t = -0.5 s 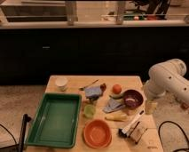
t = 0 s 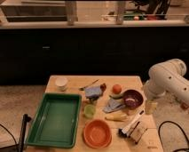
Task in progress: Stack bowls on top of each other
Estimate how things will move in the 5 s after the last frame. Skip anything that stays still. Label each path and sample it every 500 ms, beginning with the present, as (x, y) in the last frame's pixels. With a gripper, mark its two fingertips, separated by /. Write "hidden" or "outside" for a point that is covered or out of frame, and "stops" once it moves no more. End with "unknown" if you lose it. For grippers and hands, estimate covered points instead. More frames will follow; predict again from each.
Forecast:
robot's right gripper: (147, 112)/(141, 90) (147, 112)/(141, 90) (147, 112)/(141, 90) (145, 111)/(137, 90) (145, 111)/(136, 90) (147, 111)/(136, 90) (148, 108)/(136, 89) (148, 106)/(135, 88) (147, 103)/(133, 86) (148, 102)/(133, 86) (149, 99)/(133, 85)

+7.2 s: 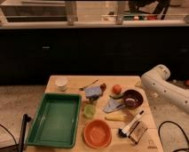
purple bowl: (133, 99) (133, 99) (133, 99) (133, 99) (133, 99) (133, 99) (132, 99) (132, 100) (131, 100) stops
robot's right gripper: (154, 95)/(135, 86) (155, 96)/(136, 88) (155, 98)/(136, 90) (153, 100)/(134, 93) (151, 103)/(132, 96) (150, 104)/(131, 98) (146, 104)/(134, 100) (141, 102)/(140, 102) (142, 102)/(141, 101) stops

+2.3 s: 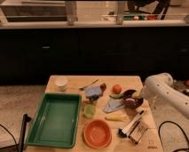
purple bowl: (133, 99) (133, 99) (132, 100) (131, 100) (130, 100) (130, 100) (129, 100) (128, 101) (128, 101) stops
robot's right gripper: (150, 104)/(131, 97) (148, 105)/(133, 99) (142, 103)/(137, 101) (141, 102)/(140, 102) (141, 101)/(140, 101) (142, 101)/(141, 100) (142, 101)/(141, 100) (144, 101)/(140, 100) (143, 102)/(139, 101) (141, 102)/(139, 102) (137, 103)/(136, 103)

